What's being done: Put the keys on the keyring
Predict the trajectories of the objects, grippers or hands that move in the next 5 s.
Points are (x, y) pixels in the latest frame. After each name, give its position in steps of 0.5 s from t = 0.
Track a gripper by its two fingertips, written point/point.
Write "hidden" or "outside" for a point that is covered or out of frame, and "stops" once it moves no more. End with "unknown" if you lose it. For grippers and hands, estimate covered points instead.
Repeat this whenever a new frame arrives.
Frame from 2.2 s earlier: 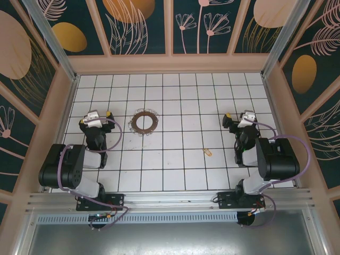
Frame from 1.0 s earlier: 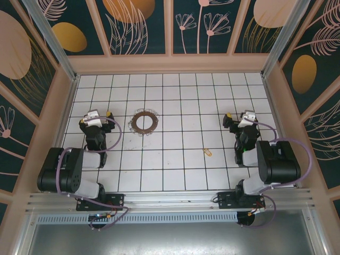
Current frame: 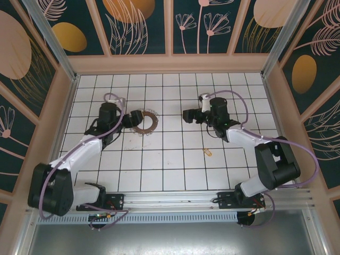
metal disc with keyrings: (144, 122) (144, 122) (144, 122) (144, 122) (144, 122) (144, 122) (146, 123) (148, 127) stops
robot's left gripper: (128, 116)/(140, 114) (148, 122)/(156, 121) (155, 118)/(162, 118) (151, 118)/(156, 117) (154, 119)/(157, 119) (155, 119)/(157, 119) (155, 121)/(156, 121) (160, 130)/(162, 130) (151, 127)/(163, 130) (155, 130)/(164, 139) (158, 132)/(162, 138)
robot's right gripper: (185, 112)/(199, 109) (187, 126)/(200, 123) (189, 126)/(203, 123) (191, 124)/(205, 121) (192, 124)/(205, 121) (192, 124)/(205, 121) (193, 123)/(207, 120) stops

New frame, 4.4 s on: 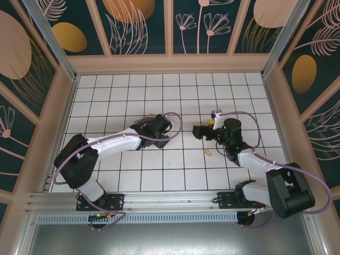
metal disc with keyrings: (148, 128) (148, 128) (148, 128) (148, 128) (149, 128) (151, 129) (151, 130) (152, 132) (153, 136) (155, 140) (154, 141)
robot's left gripper: (153, 128)/(164, 138) (157, 132)/(162, 139) (159, 133)/(161, 136) (166, 131)/(166, 131) (155, 120)/(157, 122) (152, 132)/(161, 135) (151, 134)/(163, 137) (156, 140)/(167, 142) (169, 136)/(179, 138) (169, 135)/(174, 140) (170, 139)/(173, 145)
robot's right gripper: (194, 126)/(207, 122) (196, 125)/(209, 122) (197, 124)/(210, 121) (198, 124)/(211, 120) (198, 124)/(211, 121) (198, 124)/(210, 121) (198, 124)/(210, 121) (198, 125)/(210, 122) (198, 124)/(211, 121) stops

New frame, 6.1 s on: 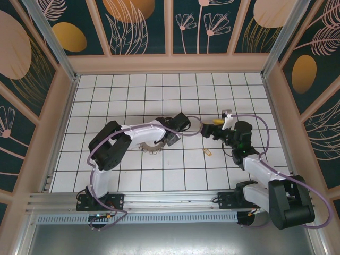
metal disc with keyrings: (152, 139) (161, 138) stops
robot's left gripper: (168, 134)/(168, 134) (174, 123)/(174, 123) (174, 125)/(179, 130) (179, 129)/(184, 133) (166, 132)/(171, 135) (157, 134)/(163, 136) stops
robot's right gripper: (201, 123)/(213, 121) (200, 124)/(212, 122) (201, 124)/(212, 122) (201, 126)/(212, 124) (187, 129)/(195, 128) (178, 134)/(185, 133) (178, 136)/(183, 135) (178, 135)/(182, 134) (178, 135)/(181, 134) (177, 135)/(179, 134) (177, 136)/(177, 136)

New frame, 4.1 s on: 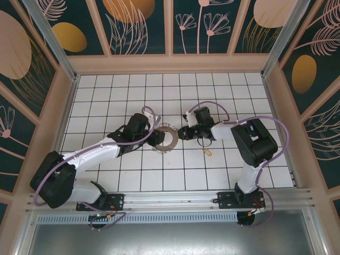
metal disc with keyrings: (164, 138) (164, 138) (163, 140) (168, 145) (174, 149) (171, 150) (172, 151) (174, 152) (174, 152) (172, 151) (171, 149)
robot's left gripper: (158, 133)/(164, 135) (158, 133)/(163, 135) (158, 133)/(163, 135) (158, 128)/(164, 130) (159, 127)/(162, 132) (165, 137)/(167, 144) (169, 141)/(171, 148) (173, 139)/(174, 144) (175, 141)/(175, 141) (174, 141)/(174, 141) (172, 141)/(172, 141)
robot's right gripper: (178, 135)/(181, 134) (177, 135)/(179, 134) (177, 137)/(177, 137) (174, 135)/(174, 135) (174, 135)/(174, 134) (176, 139)/(176, 139) (177, 139)/(177, 139) (176, 140)/(176, 140) (176, 140)/(176, 140) (177, 141)/(177, 138) (178, 142)/(179, 138)

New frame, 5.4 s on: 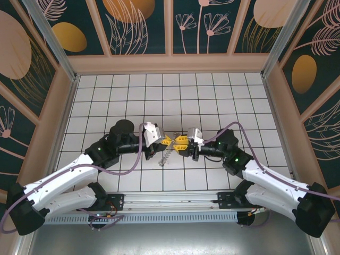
metal disc with keyrings: (169, 149) (171, 150) (171, 152) (171, 154) (172, 155) (172, 157) (174, 157) (173, 157) (171, 156) (170, 152) (168, 150)
robot's left gripper: (171, 141)/(171, 141) (171, 143)/(171, 143) (171, 144)/(171, 144) (170, 145)/(170, 145) (168, 140)/(170, 146) (169, 141)/(170, 148) (170, 144)/(170, 149) (172, 146)/(172, 149) (171, 147)/(171, 147) (167, 143)/(167, 143) (164, 141)/(164, 141)
robot's right gripper: (174, 146)/(174, 142) (174, 145)/(175, 141) (174, 145)/(174, 143) (173, 145)/(173, 144) (174, 146)/(174, 146) (174, 148)/(174, 148) (175, 147)/(175, 147) (175, 148)/(175, 148) (175, 150)/(176, 141) (189, 132)/(200, 123) (198, 140)/(210, 139)

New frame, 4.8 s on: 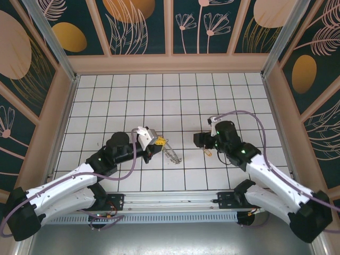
key with yellow tag: (207, 152) (207, 152) (207, 152) (207, 152) (207, 152) hidden (193, 145) (179, 145) (177, 146) (174, 148) (172, 150)
robot's right gripper: (196, 135)/(209, 133) (204, 142)/(211, 143) (204, 148)/(209, 149) (204, 149)/(207, 149) (204, 149)/(207, 150) (205, 150)/(205, 150) (200, 145)/(201, 145) (181, 138)/(181, 138) (175, 143)/(175, 143) (175, 144)/(175, 144) (171, 147)/(171, 147)

